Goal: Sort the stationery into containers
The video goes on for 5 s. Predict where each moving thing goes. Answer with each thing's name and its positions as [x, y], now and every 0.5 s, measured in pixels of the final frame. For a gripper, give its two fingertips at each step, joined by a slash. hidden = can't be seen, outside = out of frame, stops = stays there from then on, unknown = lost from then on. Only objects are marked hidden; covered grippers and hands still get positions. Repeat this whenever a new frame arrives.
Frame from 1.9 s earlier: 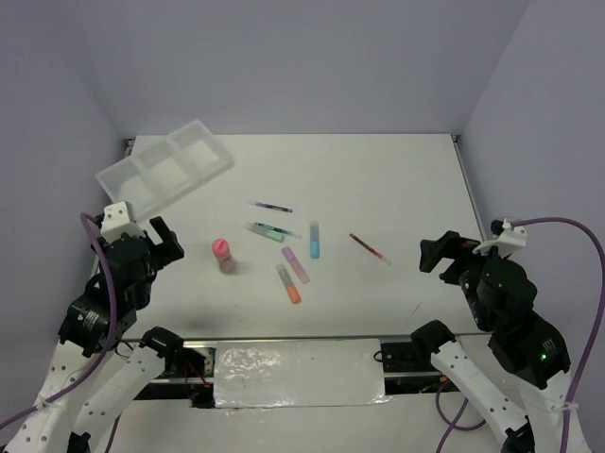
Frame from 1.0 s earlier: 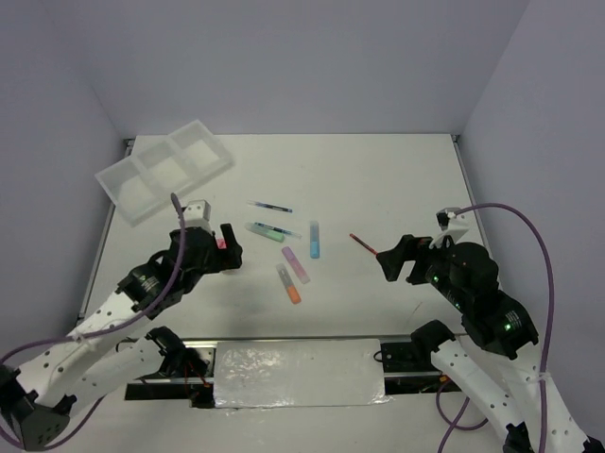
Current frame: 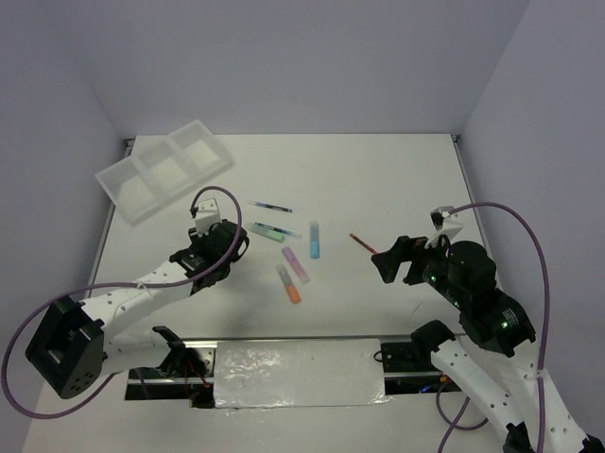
pink-capped bottle: hidden [157, 171] [136, 173] [133, 187] stops
pink highlighter: [295, 264] [295, 264] [295, 264] [295, 264] [295, 264] [295, 264] [290, 261] [268, 250] [262, 247] [187, 178] [155, 169]
robot's left gripper: [209, 246]/[225, 242] [156, 177]/[170, 166] [115, 166]/[127, 155] [110, 181]/[132, 163] [109, 146]/[141, 124] [161, 242]/[193, 232] [191, 230]/[218, 224] [247, 230]/[262, 226] [260, 225]/[264, 224] [174, 166]/[180, 160] [133, 154]/[155, 136]
robot's right gripper: [373, 255]/[403, 251] [368, 256]/[396, 250] [360, 262]/[385, 253] [355, 262]/[379, 252] [303, 255]/[328, 248] [293, 265]/[307, 260] [292, 266]/[299, 263] [262, 246]/[269, 243] [257, 245]/[264, 242] [280, 231]/[312, 224] [288, 250]/[318, 239]

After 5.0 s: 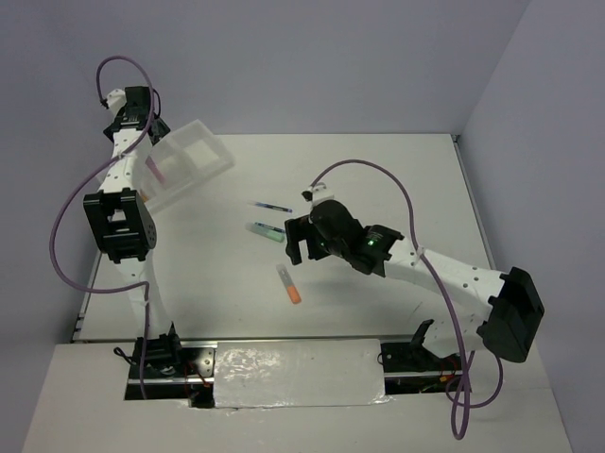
pink highlighter: [154, 169] [176, 164] [176, 164] [176, 164] [176, 164] hidden hidden [176, 164] stops
orange highlighter: [288, 284] [287, 284] [285, 285] [282, 280] [281, 273] [234, 220] [187, 171] [166, 154] [165, 170] stops
blue highlighter: hidden hidden [315, 240] hidden hidden hidden [315, 240] [315, 240] hidden [313, 244] [294, 237]
robot's left gripper: [133, 154]/[155, 136] [140, 151]/[164, 131] [171, 212]/[197, 197] [252, 258]/[273, 253] [271, 254]/[284, 251] [265, 234]/[268, 233] [161, 133]/[164, 130] [139, 147]/[162, 131] [150, 145]/[175, 125] [176, 203]/[203, 189] [248, 232]/[266, 226]
robot's right gripper: [288, 250]/[318, 239] [282, 271]/[302, 263] [282, 282]/[286, 280] [275, 286]/[280, 283] [276, 262]/[283, 259] [272, 253]/[299, 245] [309, 245]/[341, 243] [309, 255]/[341, 249] [301, 257]/[328, 253] [305, 247]/[317, 246] [288, 254]/[294, 252]

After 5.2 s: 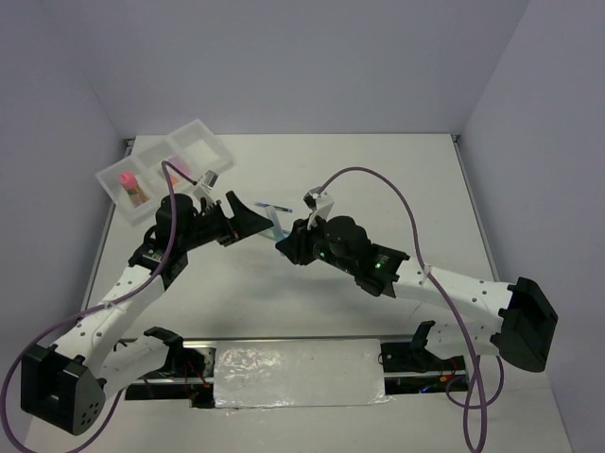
blue highlighter: [277, 230] [242, 211] [179, 153] [167, 156] [171, 170] stops
green highlighter: [265, 232] [265, 232] [265, 232] [265, 232] [265, 232] [264, 233] [264, 234] [249, 250] [231, 244] [224, 240] [200, 205]
robot's left gripper: [256, 230]/[272, 222] [272, 221]/[273, 221] [170, 143]/[173, 140] [139, 163]/[161, 147] [129, 104]/[154, 83] [163, 206]/[189, 193] [171, 212]/[197, 202] [203, 241]/[219, 227] [211, 238]/[222, 223] [218, 226]/[220, 223] [169, 177]/[173, 173]
robot's right gripper: [278, 244]/[284, 241] [267, 247]/[282, 239] [318, 226]/[347, 224] [319, 233]/[348, 227] [281, 239]/[302, 229] [261, 234]/[272, 224] [265, 241]/[272, 235] [253, 262]/[258, 258] [231, 250]/[236, 246] [228, 250]/[236, 244] [270, 227]/[293, 218]

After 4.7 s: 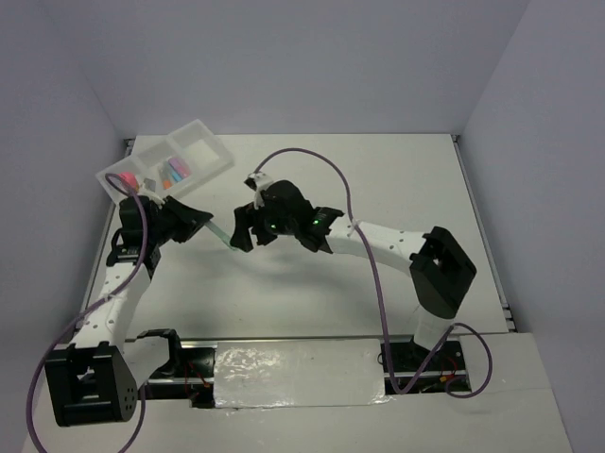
green highlighter: [220, 234] [182, 179] [160, 153] [164, 168] hidden hidden [164, 168] [164, 168] [164, 168] [164, 171] [164, 174]
light blue pen: hidden hidden [281, 227] [281, 227] [278, 228] [261, 231] [241, 227] [216, 186] [192, 144] [196, 147] [207, 151]
robot's left gripper: [207, 217]/[210, 214] [139, 135]/[143, 130] [130, 142]/[154, 124] [140, 111]/[162, 91] [202, 173]/[224, 157] [206, 211]/[227, 199] [224, 226]/[239, 215] [236, 204]/[237, 203] [181, 123]/[183, 121] [183, 134]/[201, 118] [176, 145]/[195, 126]
robot's right gripper: [232, 241]/[252, 230] [283, 232]/[306, 223] [287, 246]/[311, 233] [281, 227]/[294, 221] [282, 232]/[291, 227] [277, 258]/[278, 257] [245, 239]/[246, 238] [241, 232]/[257, 224] [284, 221]/[305, 218] [272, 215]/[292, 209] [271, 205]/[285, 196]

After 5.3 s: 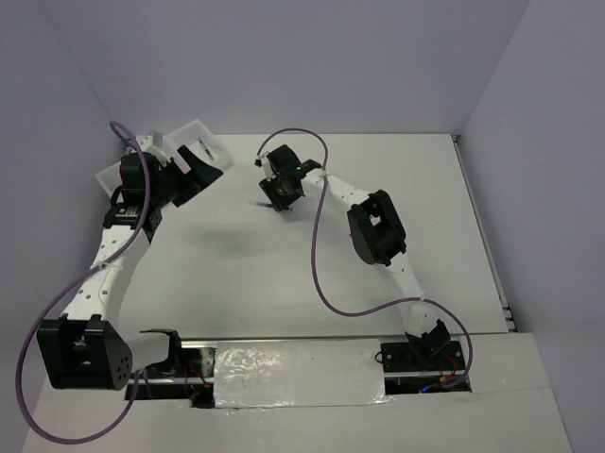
dark blue pen: [270, 207] [261, 218] [242, 212] [223, 172] [200, 141] [189, 144] [195, 157] hidden [195, 157] stops
red pen: [371, 249] [371, 249] [371, 249] [371, 249] [371, 249] [371, 249] [371, 249] [363, 252] [339, 248] [304, 232] [283, 205]
robot's left gripper: [199, 186]/[220, 171] [220, 212]/[241, 200] [231, 211]/[248, 200] [240, 198]/[241, 198] [182, 119]/[184, 117] [182, 121]/[202, 107] [183, 125]/[207, 111] [216, 196]/[241, 187] [244, 207]/[263, 202] [285, 229]/[295, 232] [302, 222]/[302, 222]
robot's right gripper: [276, 210]/[284, 204] [276, 227]/[276, 227] [246, 230]/[246, 230] [246, 226]/[259, 222] [300, 215]/[318, 213] [309, 227]/[329, 224] [337, 238]/[358, 233] [356, 241]/[364, 240] [333, 238]/[333, 238] [299, 209]/[299, 209] [294, 203]/[305, 203]

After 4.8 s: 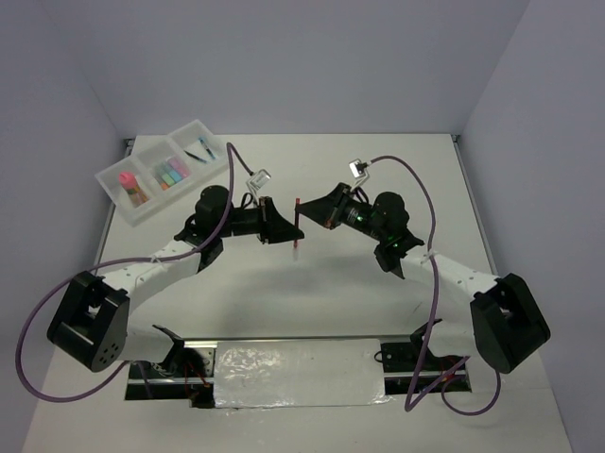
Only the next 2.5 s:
red pen: [297, 229] [253, 156] [224, 151] [203, 149] hidden [204, 153]
robot's left gripper: [302, 233]/[303, 233] [257, 159]/[257, 159] [205, 142]/[210, 139] [189, 147]/[212, 134] [204, 148]/[239, 140] [161, 220]/[198, 214]
robot's right gripper: [296, 206]/[296, 206] [345, 184]/[365, 193] [338, 203]/[361, 208] [331, 210]/[353, 214] [331, 213]/[358, 208] [400, 215]/[438, 214]

